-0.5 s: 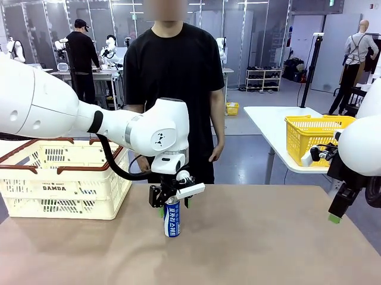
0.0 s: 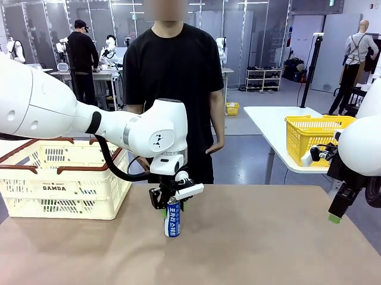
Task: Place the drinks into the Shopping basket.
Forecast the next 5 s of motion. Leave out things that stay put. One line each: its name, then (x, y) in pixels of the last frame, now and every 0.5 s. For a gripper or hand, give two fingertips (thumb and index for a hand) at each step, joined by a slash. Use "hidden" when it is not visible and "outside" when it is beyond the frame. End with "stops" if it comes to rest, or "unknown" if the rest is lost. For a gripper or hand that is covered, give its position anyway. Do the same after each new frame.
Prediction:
blue and white drink can: (172, 217) (171, 210) (169, 203) (144, 159) (115, 130) (106, 126) (104, 127) (97, 131) (89, 135) (91, 145) (89, 157)
hand on the left: (149, 164)/(148, 171) (146, 160)/(147, 167) (143, 156)/(145, 163) (143, 155)/(145, 164) (143, 155)/(145, 164) (143, 155)/(145, 164) (143, 156)/(144, 165) stops
robot's left gripper: (167, 215)/(181, 209) (173, 213)/(176, 213) (164, 204)/(179, 197) (135, 154)/(151, 146) (101, 126)/(116, 118) (98, 126)/(114, 118) (94, 127)/(108, 119) (79, 131)/(90, 122) (81, 135)/(91, 127) (85, 145)/(94, 137) (82, 156)/(91, 148)

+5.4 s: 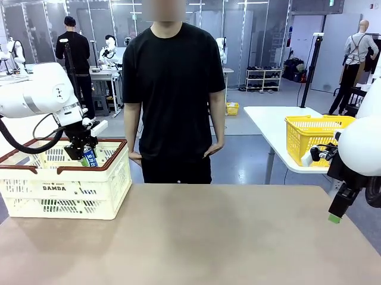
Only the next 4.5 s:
blue and white drink can: (91, 164) (91, 172) (90, 177) (89, 178) stops
robot's left gripper: (85, 164)/(94, 156) (86, 171)/(95, 163) (85, 178)/(94, 171) (83, 179)/(92, 172) (83, 180)/(93, 171) (79, 182)/(93, 171) (73, 171)/(88, 158) (68, 157)/(84, 144) (67, 151)/(83, 138) (67, 153)/(83, 139)

